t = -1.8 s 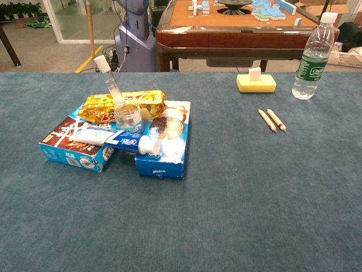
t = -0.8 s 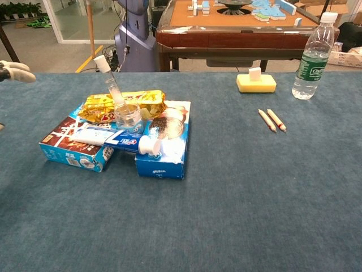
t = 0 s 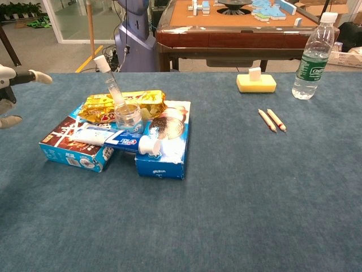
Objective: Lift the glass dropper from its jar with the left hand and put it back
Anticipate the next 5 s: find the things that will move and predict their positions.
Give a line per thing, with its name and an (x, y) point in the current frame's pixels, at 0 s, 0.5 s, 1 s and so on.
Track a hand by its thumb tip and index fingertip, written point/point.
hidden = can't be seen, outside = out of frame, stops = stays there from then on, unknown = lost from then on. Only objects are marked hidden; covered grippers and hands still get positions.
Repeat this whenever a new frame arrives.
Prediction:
glass dropper with white cap: (117, 97) (117, 97) (117, 97) (121, 97) (128, 95) (126, 95) (123, 95) stops
left robot hand: (21, 118)/(51, 81) (40, 102)/(70, 76) (60, 100)/(90, 75) (77, 96)/(109, 71) (94, 95)/(126, 70) (98, 95)/(128, 69) (94, 93)/(124, 67) (73, 84)/(104, 56) (48, 85)/(71, 41) (52, 96)/(65, 55) (71, 103)/(79, 79)

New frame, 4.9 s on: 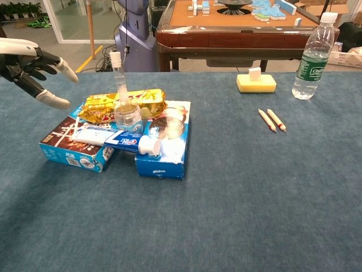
glass dropper with white cap: (123, 95) (123, 95) (124, 95) (127, 95) (125, 95) (125, 95) (125, 95) (125, 95) (125, 95) (126, 93) (126, 79)
left robot hand: (68, 105)/(77, 80) (86, 94)/(92, 75) (107, 85)/(113, 72) (120, 82)/(124, 74) (124, 81)/(127, 74) (123, 79)/(125, 75) (123, 79)/(125, 75) (123, 79)/(125, 75) (124, 81)/(125, 77) (126, 80)/(125, 75) (126, 64)/(124, 59)

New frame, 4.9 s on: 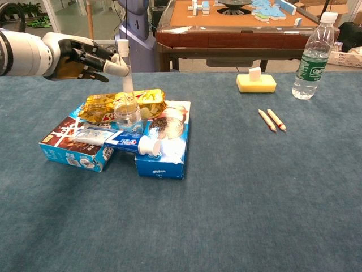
glass dropper with white cap: (128, 86) (120, 55) (113, 27) (80, 56) (90, 29) (68, 54) (84, 40) (63, 60) (69, 53) (69, 39) (80, 32)
left robot hand: (128, 71)/(126, 66) (118, 36)/(116, 30) (107, 0)/(107, 0) (77, 35)/(87, 17) (75, 0)/(81, 0) (62, 30)/(75, 14) (67, 4)/(81, 7) (55, 38)/(71, 22) (55, 22)/(70, 15) (57, 11)/(66, 6) (71, 6)/(74, 1)

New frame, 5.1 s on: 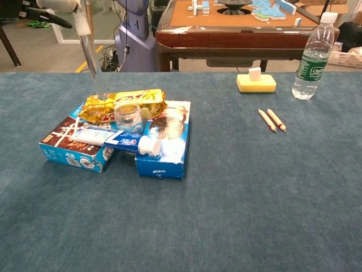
glass dropper with white cap: (84, 32) (103, 45) (105, 58) (107, 69) (109, 83) (108, 91) (110, 98) (114, 100) stops
left robot hand: (76, 5)/(78, 0) (97, 16)/(96, 8) (99, 33)/(97, 24) (101, 51)/(100, 42) (103, 67)/(102, 60) (101, 76)/(102, 65) (102, 86)/(104, 72) (109, 91)/(112, 79) (109, 92)/(117, 84) (93, 80)/(101, 59) (50, 63)/(59, 31)

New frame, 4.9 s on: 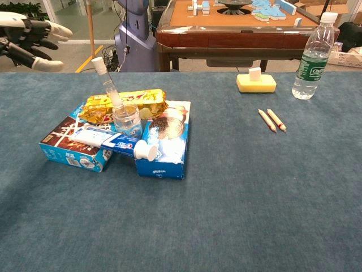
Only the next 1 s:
left robot hand: (62, 66)/(71, 34) (0, 51)/(8, 19) outside

